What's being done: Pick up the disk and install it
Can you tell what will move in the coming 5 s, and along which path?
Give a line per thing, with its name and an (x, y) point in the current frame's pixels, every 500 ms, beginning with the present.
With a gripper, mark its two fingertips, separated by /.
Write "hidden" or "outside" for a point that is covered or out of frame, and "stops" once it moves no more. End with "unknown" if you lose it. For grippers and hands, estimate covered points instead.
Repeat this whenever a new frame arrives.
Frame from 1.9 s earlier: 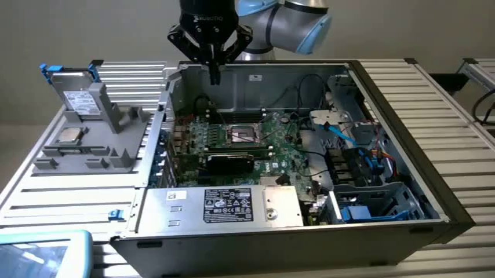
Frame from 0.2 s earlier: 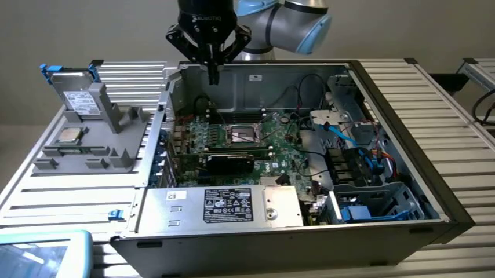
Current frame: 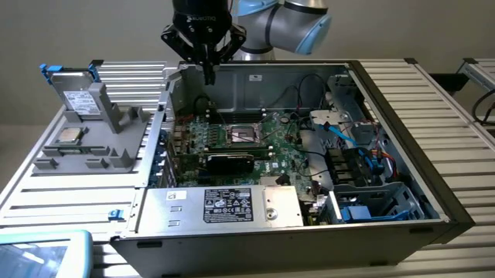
gripper: (211, 83)/(211, 83) (198, 83)/(198, 83) (185, 82)/(185, 82) (172, 82)/(172, 82) (159, 81)/(159, 81) (147, 81)/(146, 81) (134, 81)/(134, 81) (122, 81)/(121, 81) (109, 81)/(109, 81) (105, 78)/(105, 78) (99, 74)/(99, 74)

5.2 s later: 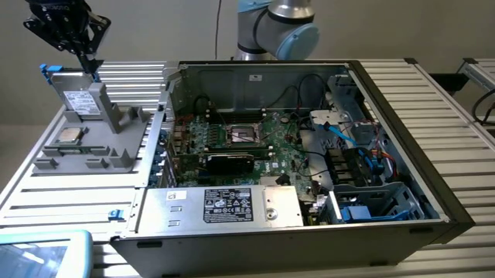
gripper: (95, 74)/(95, 74) (84, 74)/(84, 74) (79, 71)/(78, 71) (74, 67)/(74, 67) (70, 64)/(69, 64) (66, 61)/(65, 61) (59, 59)/(59, 59) (56, 56)/(56, 56) (54, 54)/(53, 54) stops

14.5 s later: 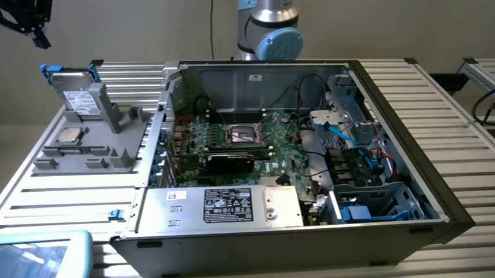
gripper: (48, 51)/(48, 52) (48, 52)/(48, 52) (47, 52)/(47, 52) (47, 52)/(47, 52) (47, 52)/(47, 52) (49, 51)/(45, 54) (51, 50)/(43, 56) (53, 53)/(44, 61) (55, 56)/(47, 65) (57, 59)/(48, 69) (61, 62)/(52, 73)

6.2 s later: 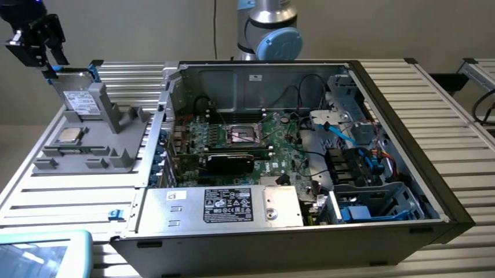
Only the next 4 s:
gripper: (66, 69)/(56, 81) (68, 72)/(58, 85) (70, 75)/(60, 88) (71, 78)/(62, 90) (71, 78)/(62, 91) (71, 78)/(62, 91) (72, 80)/(64, 92) stops

